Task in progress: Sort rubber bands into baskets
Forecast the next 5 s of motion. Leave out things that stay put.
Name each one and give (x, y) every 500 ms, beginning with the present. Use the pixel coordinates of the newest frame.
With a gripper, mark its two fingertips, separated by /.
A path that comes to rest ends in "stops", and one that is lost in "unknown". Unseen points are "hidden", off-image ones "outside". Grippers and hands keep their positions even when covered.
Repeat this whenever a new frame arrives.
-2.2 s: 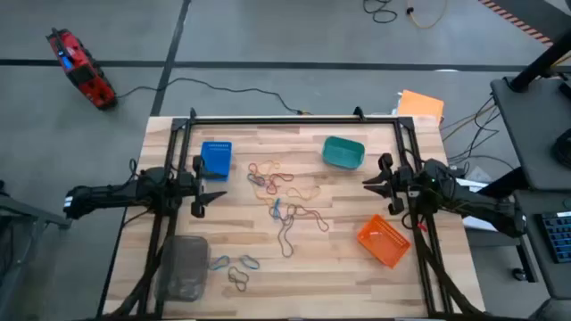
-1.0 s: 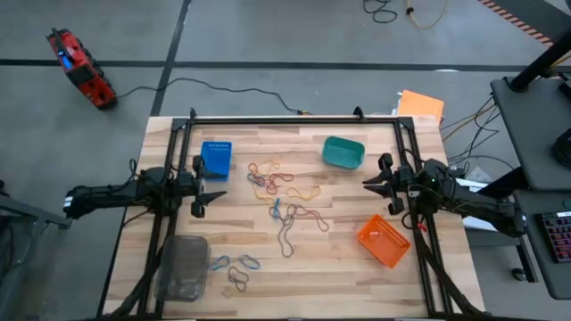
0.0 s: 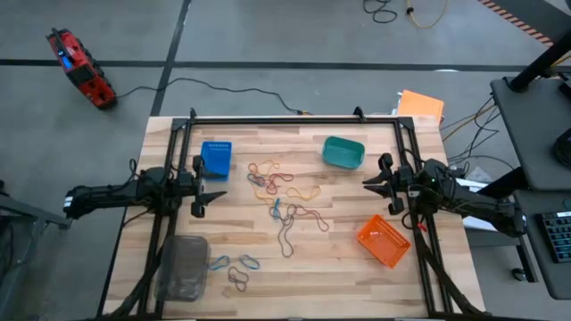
robot's left gripper: (227, 178)/(227, 192) (227, 178)/(227, 192) (227, 178)/(227, 192) (227, 178)/(227, 192) (227, 178)/(227, 192) (227, 178)/(227, 192) (226, 177)/(226, 191) (224, 170)/(222, 183) (240, 176)/(240, 188) (246, 180)/(247, 191) (251, 183)/(253, 193)
robot's right gripper: (361, 188)/(361, 186) (361, 188)/(361, 186) (361, 188)/(361, 186) (361, 188)/(361, 186) (361, 188)/(361, 186) (361, 188)/(361, 186) (361, 188)/(361, 186) (362, 177)/(362, 175) (348, 172)/(348, 170) (336, 170)/(335, 168) (322, 160)/(322, 158)

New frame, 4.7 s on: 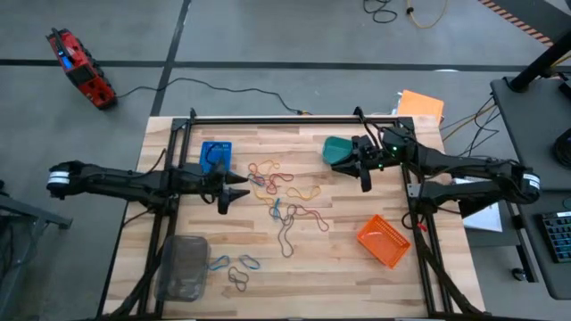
red rubber band: (312, 217) (312, 217) (312, 217) (312, 217) (312, 217) (312, 217) (312, 217) (312, 217) (312, 217) (305, 215) (298, 215)
robot's left gripper: (248, 181)/(250, 191) (255, 177)/(257, 188) (250, 182)/(253, 193) (248, 183)/(251, 194) (253, 172)/(257, 184) (258, 168)/(262, 181) (259, 167)/(262, 180) (260, 166)/(264, 179) (259, 167)/(263, 180) (261, 180)/(264, 193) (264, 191)/(265, 204)
robot's right gripper: (331, 167)/(331, 166) (314, 154)/(314, 153) (306, 171)/(306, 169) (304, 195)/(304, 193) (305, 214)/(305, 212) (308, 216)/(308, 214) (305, 218)/(306, 208) (306, 220)/(307, 211) (305, 214)/(305, 214) (300, 207)/(300, 207) (304, 204)/(304, 204)

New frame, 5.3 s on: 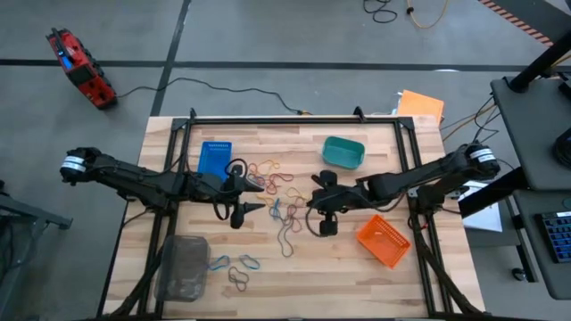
red rubber band: (297, 218) (297, 218) (297, 218) (298, 218) (299, 218) (300, 217) (302, 216) (304, 216) (304, 216) (304, 215) (308, 212)
robot's right gripper: (307, 206)/(307, 206) (297, 221)/(298, 215) (290, 226)/(293, 215) (294, 222)/(294, 220) (300, 225)/(301, 218) (303, 223)/(303, 219) (313, 212)/(313, 212) (316, 209)/(317, 207) (308, 221)/(310, 210) (310, 219)/(310, 218) (306, 212)/(306, 212)

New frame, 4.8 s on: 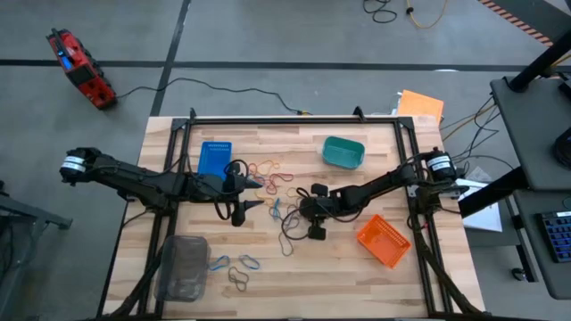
red rubber band: (304, 215) (313, 207) (346, 215) (366, 232) (379, 234) (377, 234) (375, 235) hidden hidden (378, 240) (378, 240)
robot's right gripper: (307, 216)/(307, 216) (312, 206)/(312, 206) (341, 224)/(341, 224) (364, 234)/(364, 234) (393, 221)/(393, 221) (387, 224)/(387, 224) (386, 232)/(386, 232) (386, 236)/(386, 236) (383, 239)/(383, 239) (381, 241)/(381, 241) (376, 240)/(376, 239)

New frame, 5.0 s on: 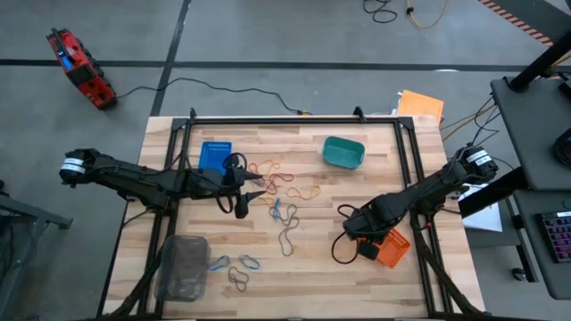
robot's left gripper: (262, 178)/(265, 191) (262, 178)/(265, 191) (262, 185)/(265, 198) (261, 190)/(263, 202) (265, 189)/(267, 202) (259, 201)/(259, 213) (264, 196)/(263, 209) (259, 197)/(258, 209) (261, 193)/(260, 205) (261, 192)/(260, 204) (262, 194)/(262, 200)
robot's right gripper: (376, 240)/(376, 239) (373, 241)/(376, 235) (331, 220)/(333, 213) (304, 191)/(305, 184) (298, 181)/(299, 177) (303, 191)/(303, 187) (304, 183)/(305, 179) (309, 174)/(309, 170) stops

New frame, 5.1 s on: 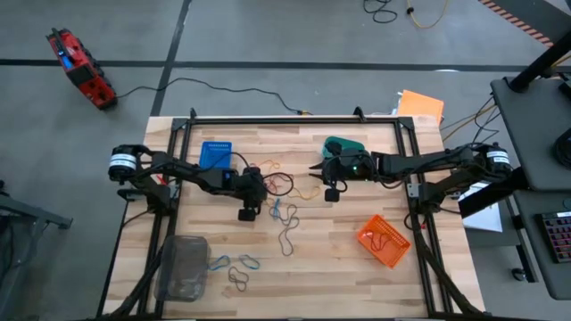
yellow rubber band: (263, 197) (263, 197) (259, 192) (221, 176) hidden hidden hidden hidden hidden hidden hidden
robot's left gripper: (262, 196)/(261, 200) (262, 199)/(262, 199) (264, 192)/(264, 192) (238, 159)/(238, 159) (214, 144)/(214, 144) (212, 147)/(212, 147) (213, 155)/(213, 155) (217, 164)/(217, 164) (214, 163)/(214, 163) (211, 160)/(213, 162) (217, 153)/(222, 157)

